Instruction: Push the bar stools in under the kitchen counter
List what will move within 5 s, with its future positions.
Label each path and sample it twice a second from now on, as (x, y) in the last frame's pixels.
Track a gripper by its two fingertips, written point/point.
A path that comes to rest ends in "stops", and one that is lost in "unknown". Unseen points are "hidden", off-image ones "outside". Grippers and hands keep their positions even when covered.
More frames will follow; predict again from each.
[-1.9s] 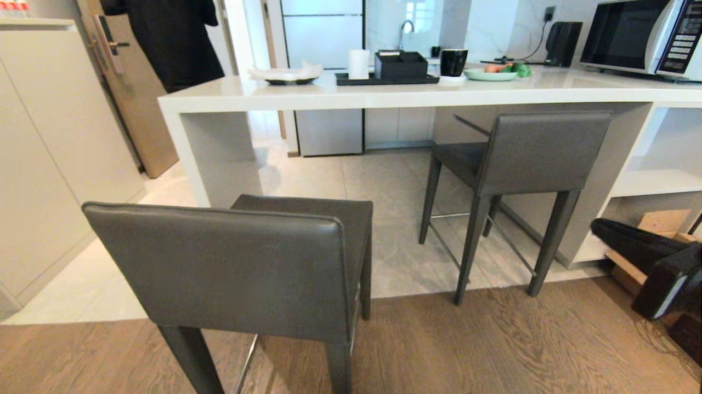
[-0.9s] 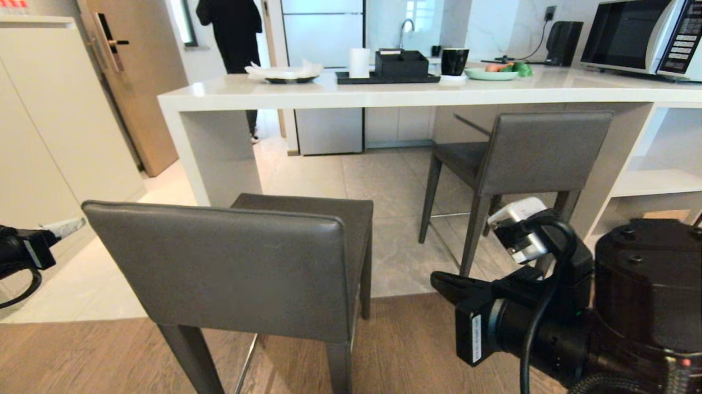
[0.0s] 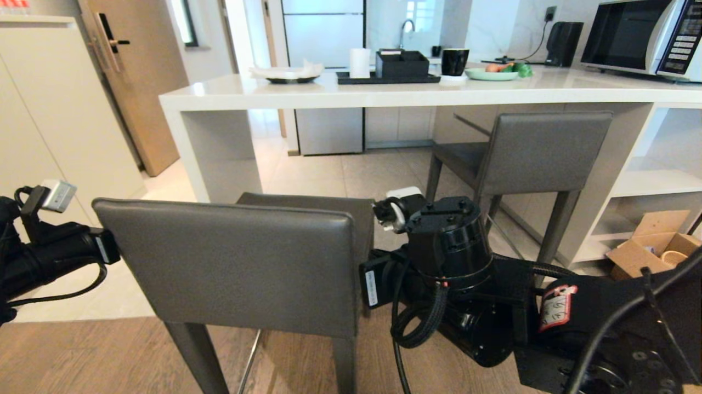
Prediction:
gray leather bar stool: (257, 280) (279, 274) (290, 267) (300, 261) (310, 254) (316, 251) (321, 248) (324, 247) (324, 247) (324, 245) (322, 240)
robot's left gripper: (153, 218)/(154, 218) (184, 223)/(186, 223) (202, 230)/(203, 230) (207, 232)/(208, 232) (222, 211)/(223, 211) (239, 207)/(240, 208) (233, 209)/(234, 210) (229, 208)/(230, 209) (229, 208)/(231, 208) (233, 208)/(234, 208) (239, 202)/(241, 202)
robot's right gripper: (374, 244)/(375, 244) (380, 234)/(381, 233) (392, 215)/(393, 214) (401, 211)/(402, 211) (410, 212)/(411, 212) (409, 225)/(409, 225) (439, 208)/(441, 208) (464, 182)/(465, 182) (438, 184)/(438, 183) (423, 188)/(424, 188) (416, 190)/(417, 190)

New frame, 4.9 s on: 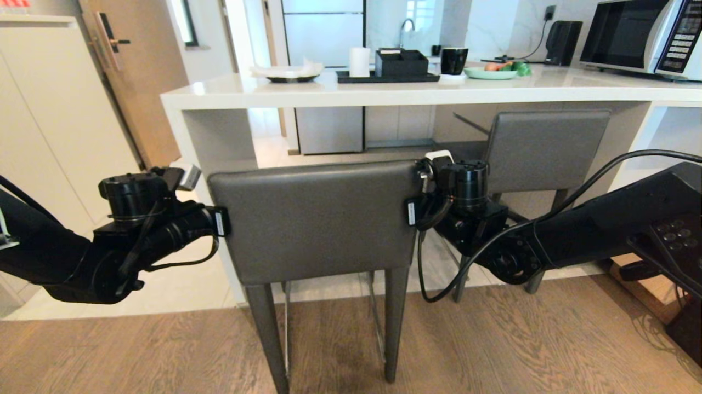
robot's left gripper: (238, 202)/(239, 203) (243, 201)/(245, 201) (229, 209)/(231, 209) (192, 209)/(193, 209) (153, 195)/(154, 195) outside outside outside outside stops
robot's right gripper: (416, 190)/(417, 190) (412, 188)/(413, 188) (420, 189)/(421, 189) (460, 181)/(461, 181) (577, 156)/(578, 156) outside outside outside outside stops

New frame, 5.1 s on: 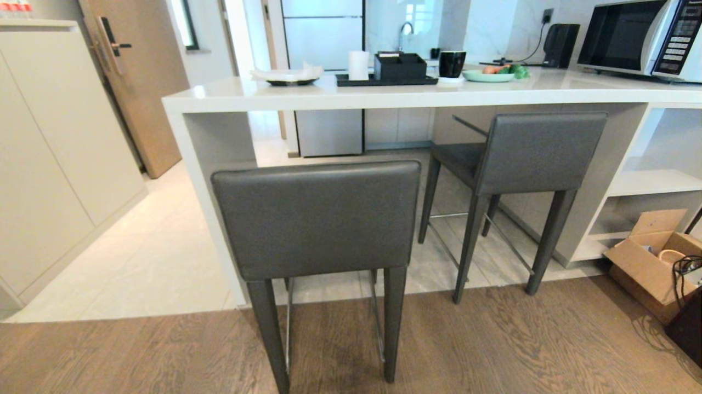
gray leather bar stool: (321, 238) (321, 238) (328, 237) (343, 236) (359, 236) (370, 249) (374, 274) (375, 278) (377, 281) stops
robot's left gripper: outside outside outside outside outside outside outside outside (41, 309)/(43, 309) (186, 231)/(188, 231) (232, 224)/(234, 224)
robot's right gripper: outside outside outside outside outside outside outside outside outside (626, 216)/(628, 216) (536, 196)/(538, 196)

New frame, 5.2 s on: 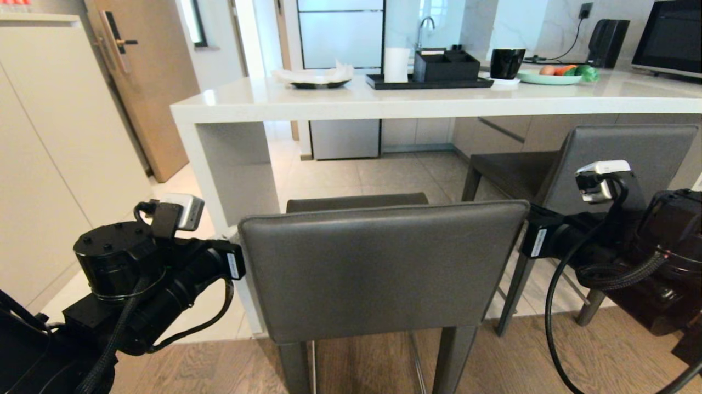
robot's right gripper: (523, 200)/(525, 200) (505, 207)/(506, 207) (499, 209)/(501, 209) (499, 210)/(500, 209) (501, 210)/(502, 210) (501, 209)/(502, 209) (502, 210)/(503, 209) (510, 209)/(511, 209) (498, 212)/(499, 212) stops

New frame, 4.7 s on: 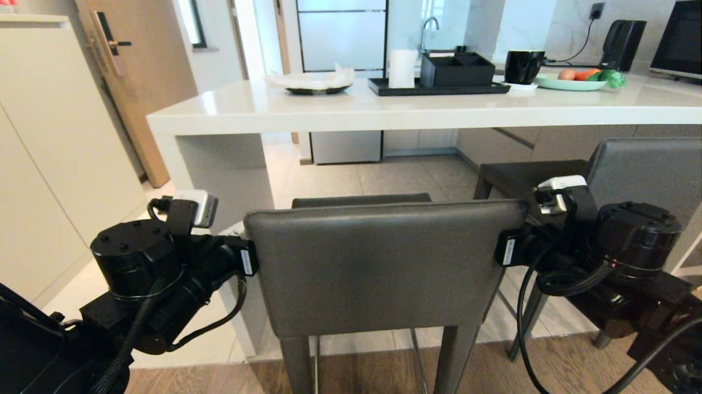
robot's left gripper: (251, 220)/(252, 220) (251, 220)/(253, 220) (250, 221)/(252, 221) (250, 221)/(252, 221) (242, 231)/(244, 231) (164, 251)/(166, 251) (15, 275)/(18, 275) outside outside outside outside
robot's right gripper: (497, 213)/(498, 213) (496, 214)/(498, 213) (497, 214)/(498, 214) (501, 226)/(502, 226) (517, 233)/(518, 233) (620, 225)/(621, 225) outside outside outside outside outside

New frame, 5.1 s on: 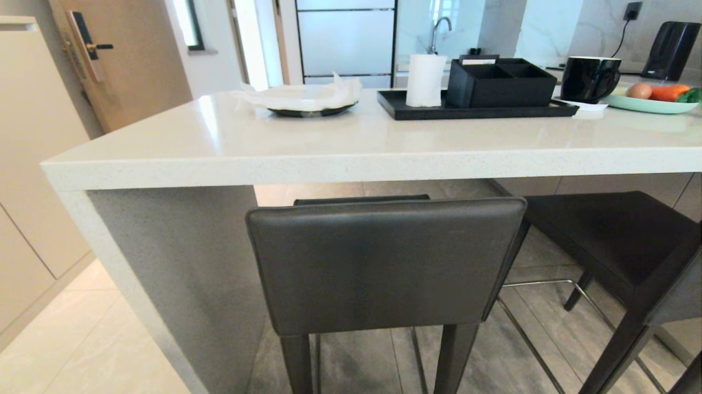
gray leather bar stool: (380, 280) (380, 280) (380, 280) (377, 279) (338, 279) (281, 279) (233, 281) (190, 285) (178, 288) (183, 281) (188, 273)

